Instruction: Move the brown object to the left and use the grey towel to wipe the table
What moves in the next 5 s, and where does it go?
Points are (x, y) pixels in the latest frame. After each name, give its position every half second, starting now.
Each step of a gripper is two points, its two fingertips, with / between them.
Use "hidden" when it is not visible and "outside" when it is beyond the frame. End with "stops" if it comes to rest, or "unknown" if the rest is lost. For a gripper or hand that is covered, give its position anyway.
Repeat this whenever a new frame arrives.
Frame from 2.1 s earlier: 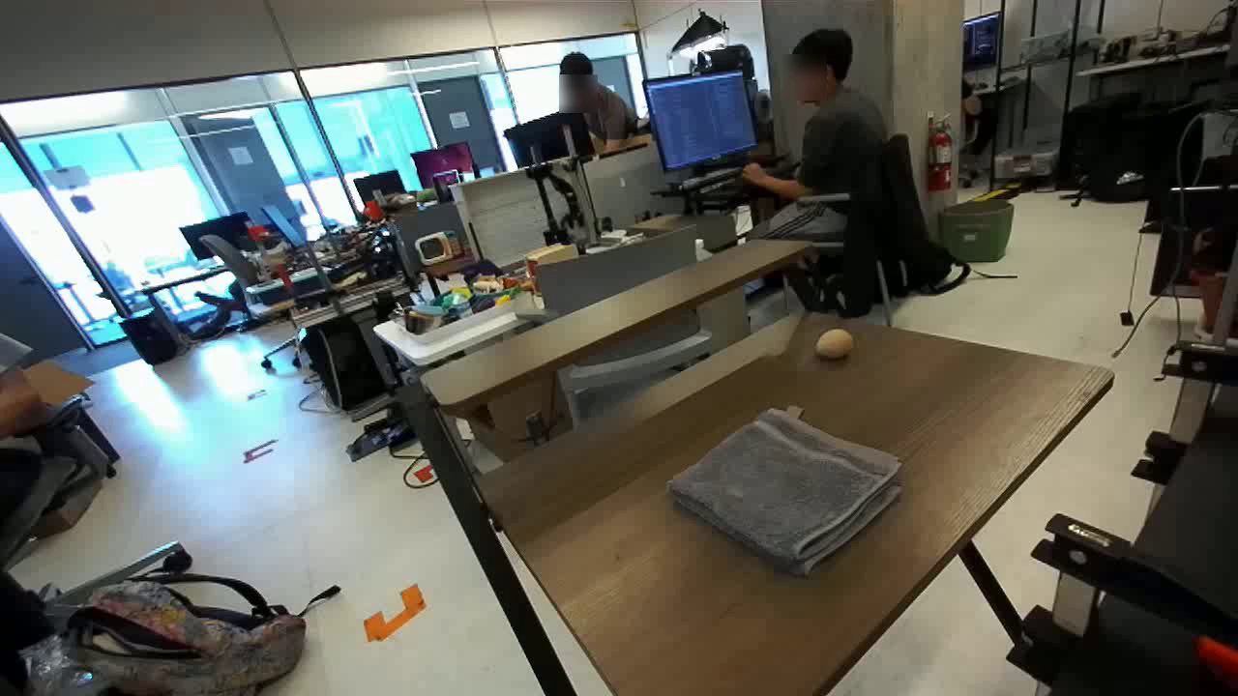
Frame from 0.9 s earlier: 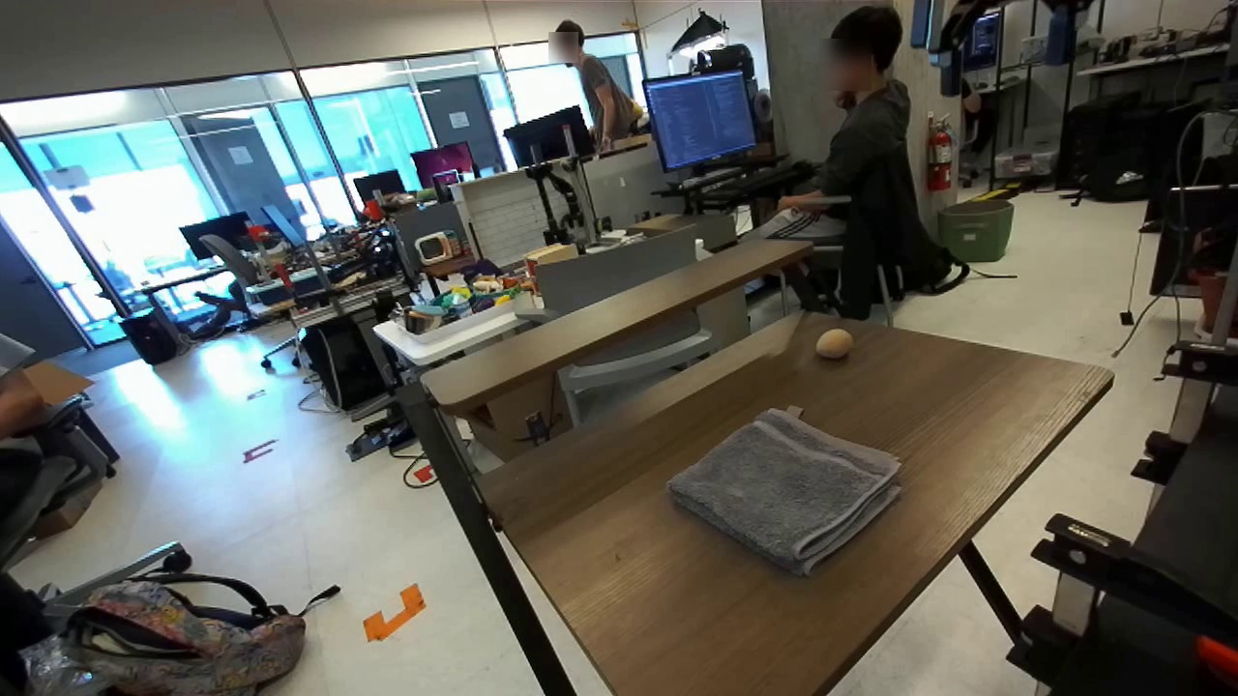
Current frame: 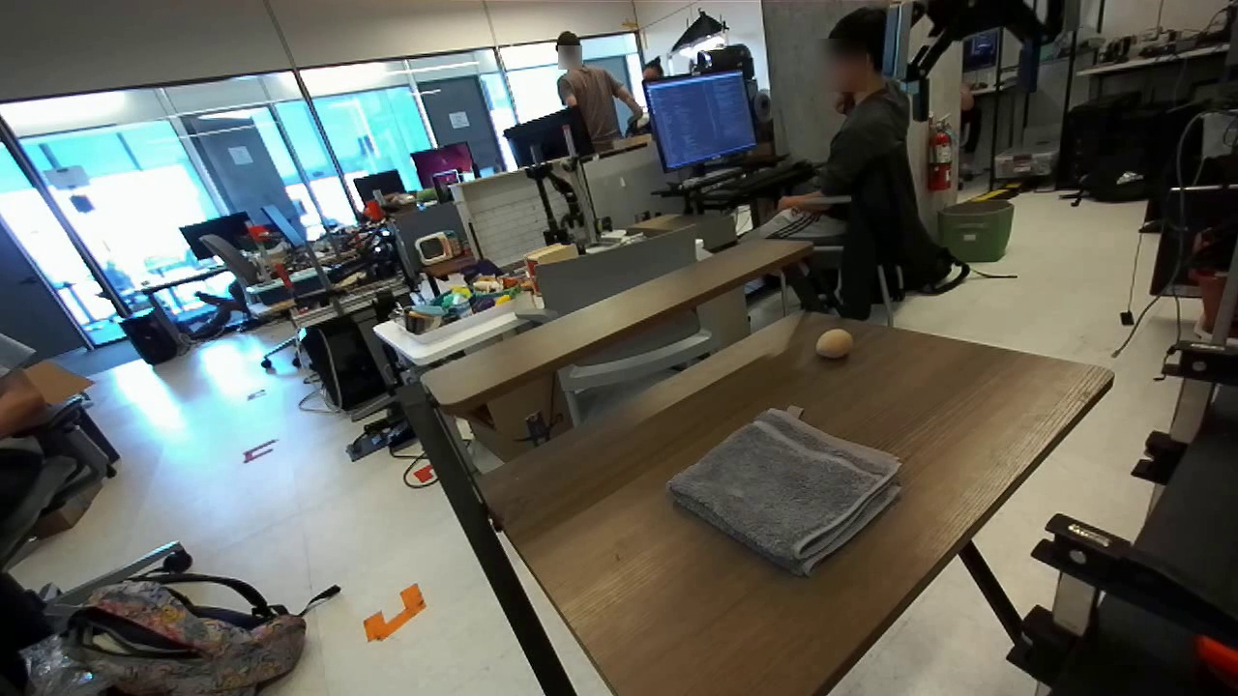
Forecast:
gripper: (1025, 90)/(928, 117) (939, 188)/(858, 212) (932, 200)/(854, 225) (868, 225)/(794, 237) (905, 248)/(833, 279) (905, 242)/(834, 275) (929, 248)/(867, 287) (933, 251)/(889, 299) (893, 281)/(840, 314) (844, 307)/(786, 320) (830, 332)/(773, 341)

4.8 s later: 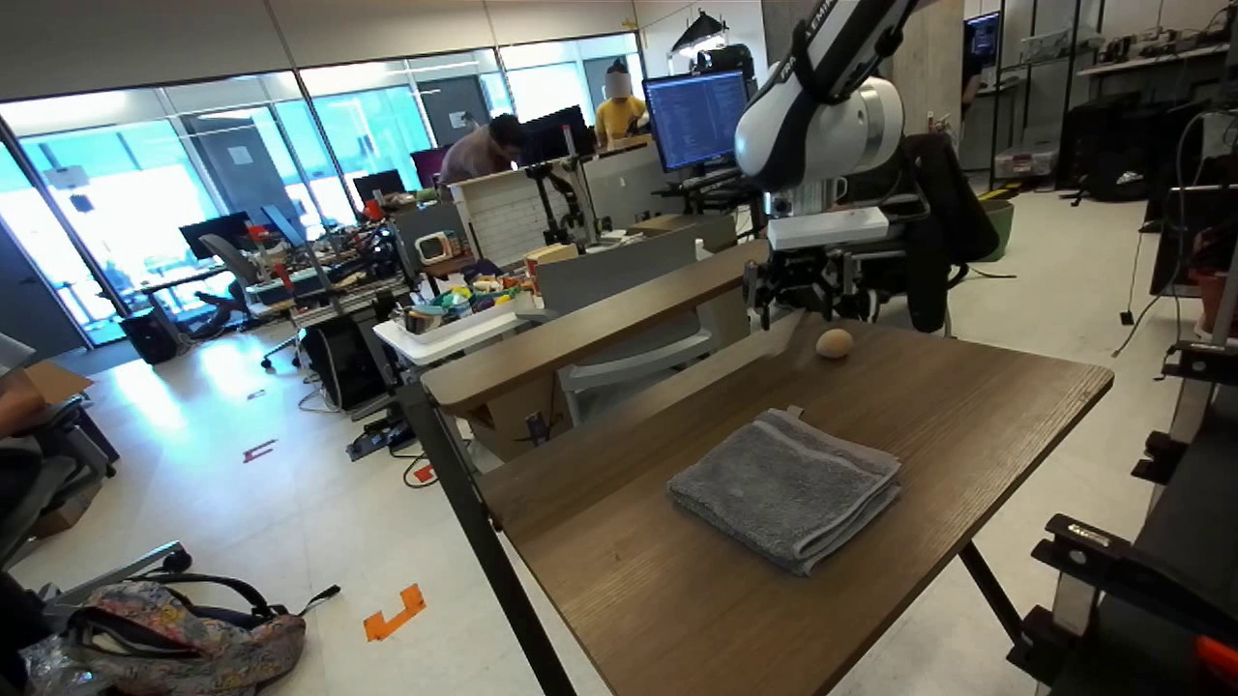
small brown spotted ball: (834, 344) (863, 376) (869, 383) (876, 392) (895, 401) (896, 406) (894, 410) (894, 410) (894, 410) (893, 409) (880, 399)
gripper: (827, 319)/(770, 328) (833, 340)/(776, 348) (856, 320)/(797, 335) (907, 317)/(847, 347) (934, 370)/(883, 404) (924, 358)/(875, 388) (935, 344)/(886, 373) (938, 360)/(889, 391) (932, 376)/(883, 406) (940, 407)/(901, 433) (920, 412)/(909, 420)

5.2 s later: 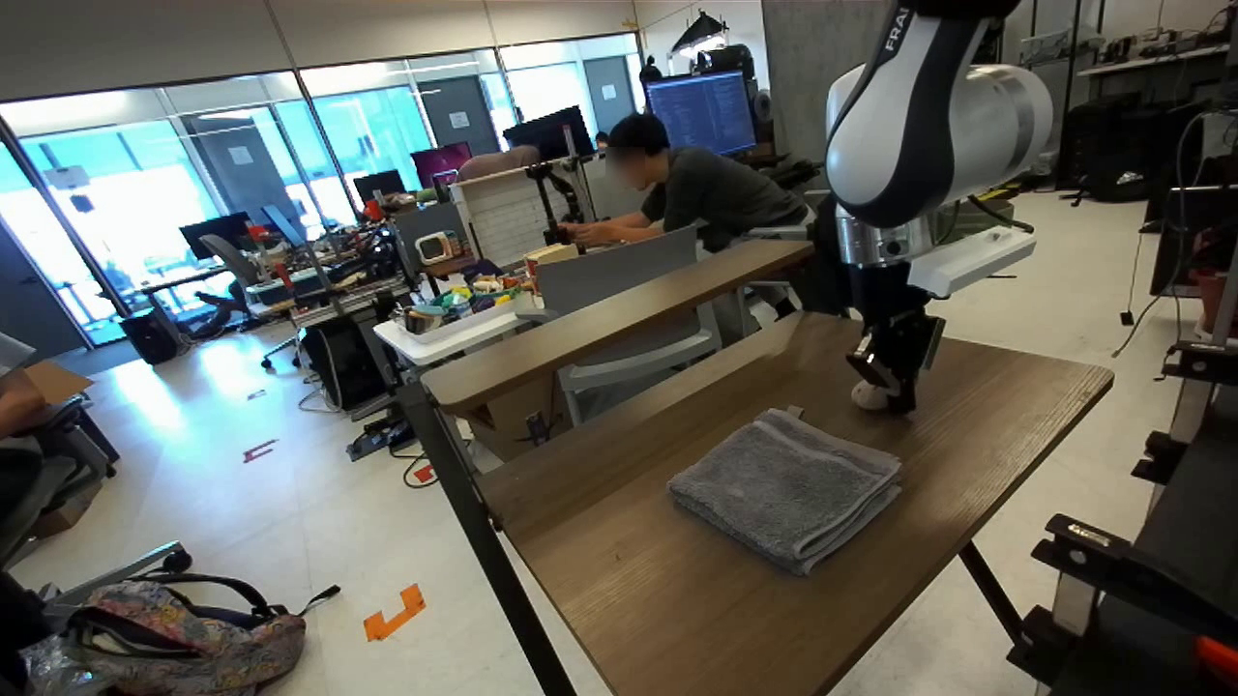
small brown spotted ball: (874, 394) (870, 388) (872, 385) (872, 385) (868, 383) (858, 379) (826, 384) (763, 403) (700, 422) (674, 430) (673, 431)
gripper: (907, 408)/(903, 411) (897, 389)/(882, 398) (883, 345)/(839, 367) (885, 347)/(831, 370) (899, 370)/(849, 393) (883, 386)/(863, 395) (818, 375)/(811, 378) (713, 397)/(704, 399) (680, 428)/(666, 430) (693, 430)/(661, 434) (683, 394)/(627, 396)

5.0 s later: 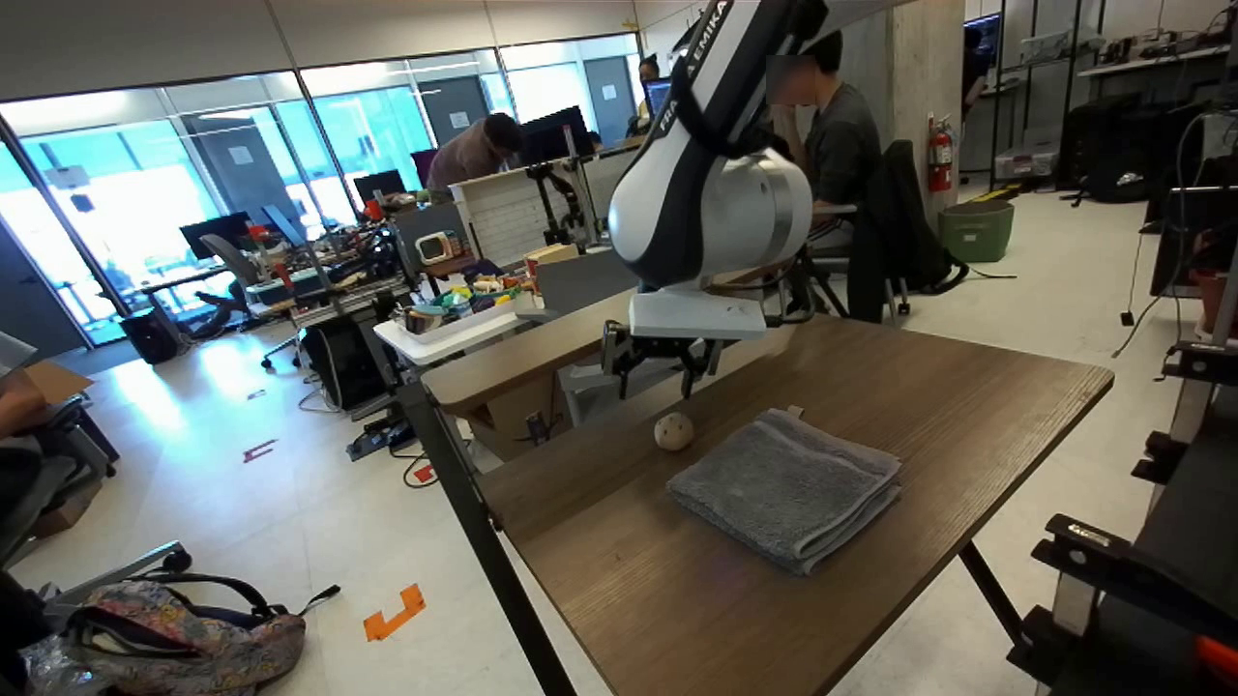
folded grey towel: (785, 487) (785, 487) (785, 487) (784, 494) (779, 511) (738, 528) (704, 534) (762, 496) (878, 409) (901, 387) (870, 371)
gripper: (683, 394)/(627, 396) (710, 379)/(645, 382) (799, 368)/(735, 390) (817, 406)/(758, 438) (802, 465)/(748, 511) (785, 480)/(725, 521) (731, 521)/(655, 548) (803, 455)/(740, 494) (924, 363)/(872, 406) (938, 354)/(885, 396) (896, 355)/(836, 380)

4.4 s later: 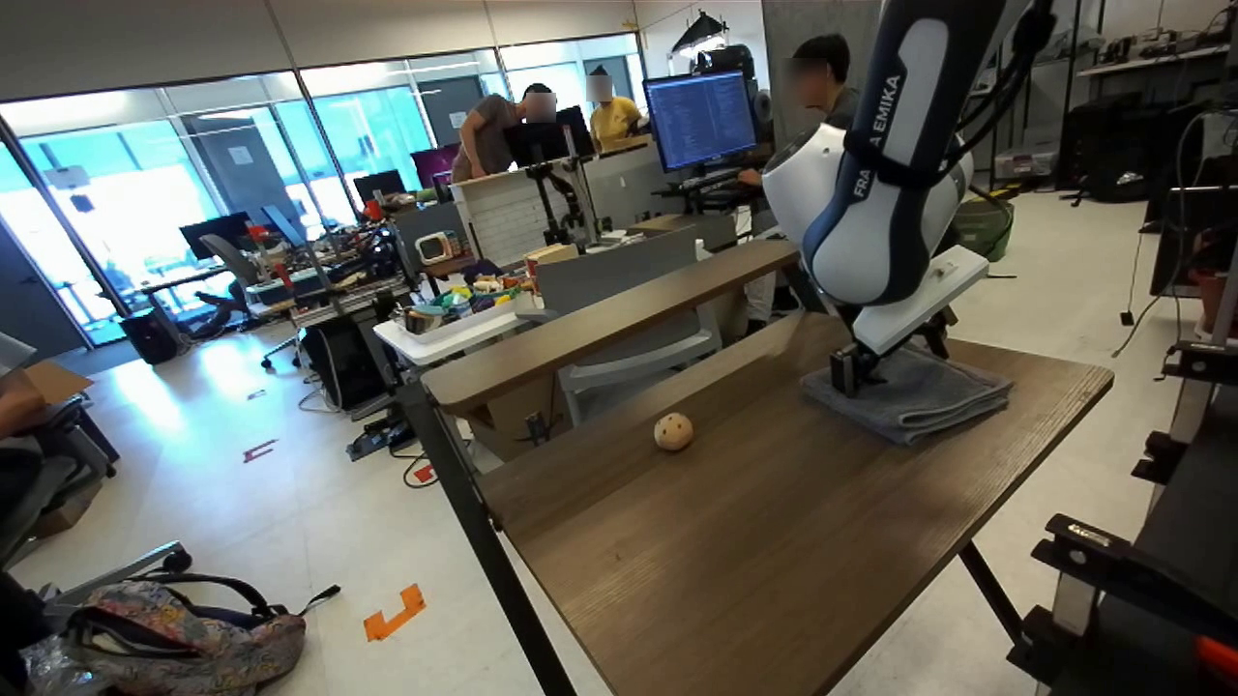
folded grey towel: (907, 391) (876, 374) (845, 357) (833, 349) (859, 358) (903, 374) (980, 414) (1013, 448) (963, 456) (875, 484) (861, 487)
gripper: (939, 355)/(887, 397) (903, 357)/(844, 387) (881, 343)/(822, 352) (873, 340)/(816, 350) (887, 338)/(831, 358) (923, 348)/(872, 379) (1009, 385)/(966, 431) (1034, 404)/(995, 456) (977, 425)/(922, 461) (903, 460)/(839, 483) (894, 436)/(829, 460)

